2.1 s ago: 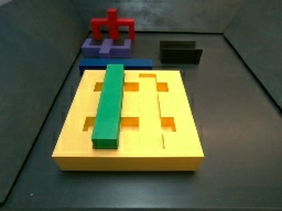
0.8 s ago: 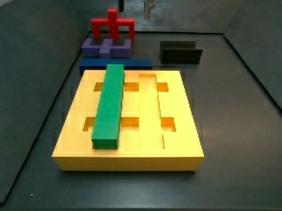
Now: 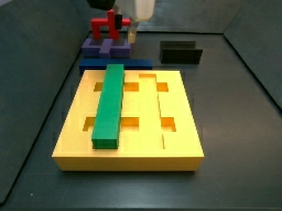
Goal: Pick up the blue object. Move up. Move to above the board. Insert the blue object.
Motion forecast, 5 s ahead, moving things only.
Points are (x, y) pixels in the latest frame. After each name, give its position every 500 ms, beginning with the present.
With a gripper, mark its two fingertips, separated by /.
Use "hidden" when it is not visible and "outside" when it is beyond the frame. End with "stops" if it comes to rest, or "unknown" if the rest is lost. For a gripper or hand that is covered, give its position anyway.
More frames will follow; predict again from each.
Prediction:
blue rectangular bar: (116, 67) (116, 67) (116, 67) (116, 67) (116, 67) (116, 67) (116, 65) (117, 64) (117, 64) (118, 49) hidden
robot gripper: (118, 29)/(131, 43) (119, 42)/(122, 57) (117, 50)/(116, 65) (113, 54)/(112, 70) (112, 58)/(110, 73) (112, 62)/(110, 72) (113, 62)/(111, 70) (113, 61)/(111, 69) (113, 60)/(111, 68) (114, 46)/(112, 54) outside

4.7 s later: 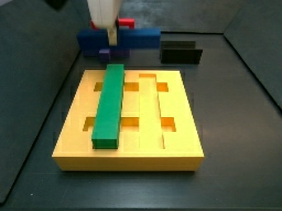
blue rectangular bar: (119, 39) hidden hidden hidden hidden hidden hidden hidden (139, 25) (142, 57) (145, 78)
robot gripper: (115, 37)/(113, 45) outside outside outside outside outside outside outside outside (128, 57)/(157, 57) (131, 79)/(159, 80)

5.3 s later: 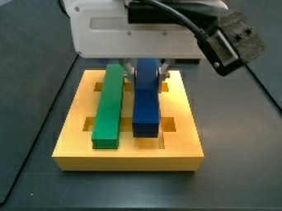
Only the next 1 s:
blue rectangular bar: (147, 90) (150, 99) (151, 104)
robot gripper: (133, 93)/(159, 93) (137, 101)/(162, 101) (138, 107)/(163, 107)

